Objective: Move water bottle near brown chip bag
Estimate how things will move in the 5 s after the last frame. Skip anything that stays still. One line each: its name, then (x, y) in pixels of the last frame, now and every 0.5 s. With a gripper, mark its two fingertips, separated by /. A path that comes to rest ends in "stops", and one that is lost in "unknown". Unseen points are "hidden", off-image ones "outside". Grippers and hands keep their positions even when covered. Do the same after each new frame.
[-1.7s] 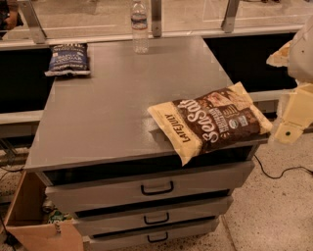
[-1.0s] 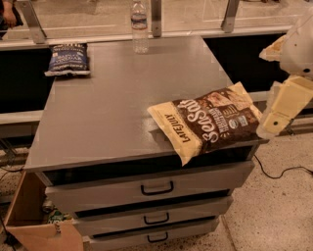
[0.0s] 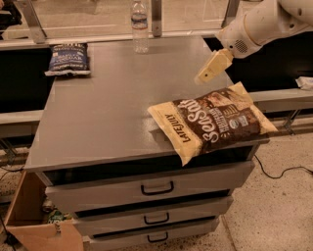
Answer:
robot gripper: (197, 82)/(200, 74) (189, 80)/(192, 72) (168, 72)/(171, 64) (150, 55)/(154, 48) (142, 43)/(147, 38) (138, 37)/(144, 32) (134, 36)/(141, 30) (129, 36)/(139, 29) (120, 36)/(140, 26) (117, 38)/(143, 26) (124, 37)/(142, 28)

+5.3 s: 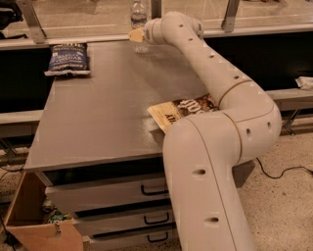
clear plastic water bottle: (139, 26) (140, 21) (149, 17) (162, 19) (179, 31) (189, 47) (199, 59) (205, 62) (208, 65) (206, 66) (205, 67)
robot gripper: (130, 36)/(139, 29) (133, 31)/(141, 25) (141, 27)/(150, 22) (154, 30)/(162, 24) (171, 42)/(178, 35) (181, 59)/(187, 51) (190, 70)/(195, 62) (196, 73)/(201, 65) (198, 77)/(203, 69) (202, 84)/(206, 76) (206, 90)/(210, 83)

